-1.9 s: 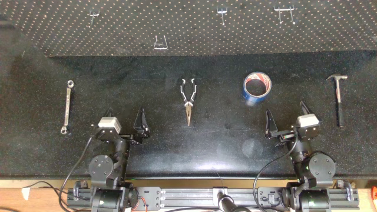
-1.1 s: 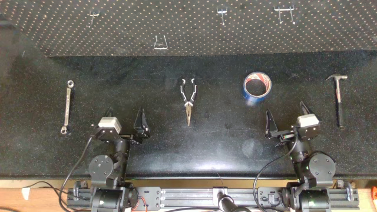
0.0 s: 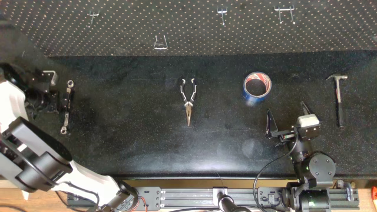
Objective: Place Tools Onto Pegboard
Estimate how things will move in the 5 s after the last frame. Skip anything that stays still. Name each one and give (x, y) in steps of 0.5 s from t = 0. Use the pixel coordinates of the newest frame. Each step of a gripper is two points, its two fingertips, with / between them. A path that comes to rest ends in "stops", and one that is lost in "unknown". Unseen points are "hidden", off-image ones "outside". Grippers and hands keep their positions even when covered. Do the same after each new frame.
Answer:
silver ring wrench: (68, 107) (68, 107) (67, 107) (52, 75) (97, 58) (97, 59) (98, 55) (105, 37) stops
robot's left gripper: (45, 105)/(72, 105) (57, 106)/(82, 106) (68, 105)/(68, 105) (50, 72)/(50, 72) (98, 56)/(98, 56) (97, 58)/(97, 58) (99, 53)/(99, 53) (77, 56)/(108, 50) (140, 71)/(170, 75) (144, 74)/(173, 76) (144, 74)/(173, 76)

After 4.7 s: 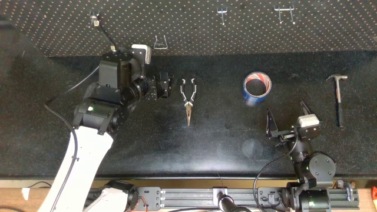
black and white pliers: (188, 100) (188, 100) (188, 100) (188, 100) (188, 100) (188, 100) (188, 100) (188, 100) (177, 98) hidden hidden
robot's left gripper: (144, 74)/(173, 76) (144, 74)/(173, 76) (163, 80)/(191, 86) (175, 88)/(203, 88) (175, 91)/(201, 87) (176, 90)/(202, 88) (183, 90)/(196, 90) (183, 90)/(196, 90) (148, 76)/(165, 75) (138, 16)/(156, 13) (145, 13)/(163, 10)

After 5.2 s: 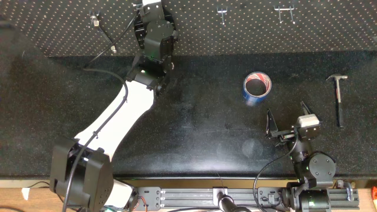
robot's left gripper: (144, 12)/(161, 9) (145, 12)/(162, 9) (135, 16)/(167, 10) (107, 50)/(142, 48) (95, 88)/(131, 87) (118, 91)/(152, 95) (109, 106)/(139, 106) (106, 106)/(136, 105) stops
robot's right gripper: (268, 106)/(300, 100) (268, 106)/(300, 100) (268, 106)/(300, 100) (268, 106)/(300, 100) (268, 106)/(300, 100) (268, 106)/(300, 100) (268, 106)/(300, 100) (268, 106)/(300, 100) (268, 106)/(300, 100) (267, 98)/(297, 95) (234, 76)/(262, 75)

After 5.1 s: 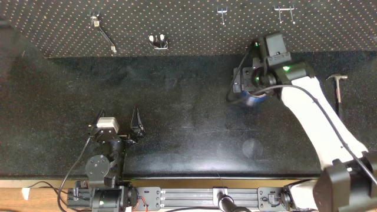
blue tape roll: (257, 88) (254, 62) (250, 36) (237, 26) (220, 21) stops
claw hammer: (338, 98) (338, 98) (338, 98) (338, 98) (338, 98) (338, 98) (338, 98) (338, 98) (316, 65) (296, 37) (291, 33)
robot's right gripper: (233, 78)/(260, 77) (235, 92)/(253, 91) (238, 51)/(239, 51) (212, 28)/(213, 27) (197, 22)/(207, 19) (207, 48)/(234, 38) (324, 116)/(356, 122) (323, 112)/(351, 113) (348, 74)/(349, 75) (287, 52)/(288, 52) (268, 54)/(299, 52)

